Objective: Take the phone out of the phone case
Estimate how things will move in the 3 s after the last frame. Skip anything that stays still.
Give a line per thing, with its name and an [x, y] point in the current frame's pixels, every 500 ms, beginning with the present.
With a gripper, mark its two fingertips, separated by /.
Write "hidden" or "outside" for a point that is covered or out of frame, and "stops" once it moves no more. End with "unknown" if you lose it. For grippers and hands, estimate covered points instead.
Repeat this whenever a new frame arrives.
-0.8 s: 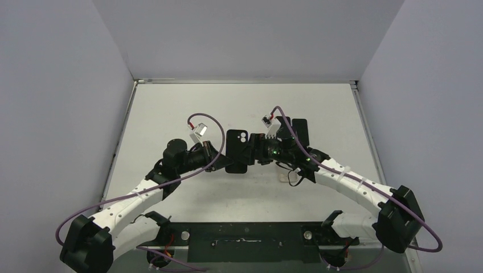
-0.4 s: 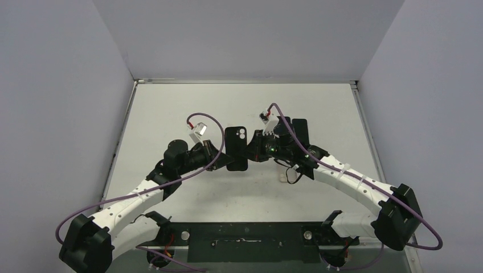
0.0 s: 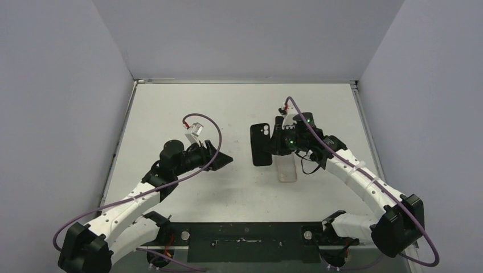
black phone case: [261, 144] [314, 148] [309, 156] [306, 160] stops
robot's left gripper: [225, 157]/[232, 158] [198, 149]/[218, 151] [186, 149]/[208, 151] [187, 149]/[209, 152] [183, 150]/[205, 153] [155, 132]/[182, 130] [133, 130]/[161, 124]
robot's right gripper: [265, 149]/[267, 149] [316, 151]/[318, 152] [314, 159]/[316, 159] [307, 163]/[310, 163] [306, 156]/[324, 159] [339, 129]/[368, 134] [359, 131]/[396, 136]

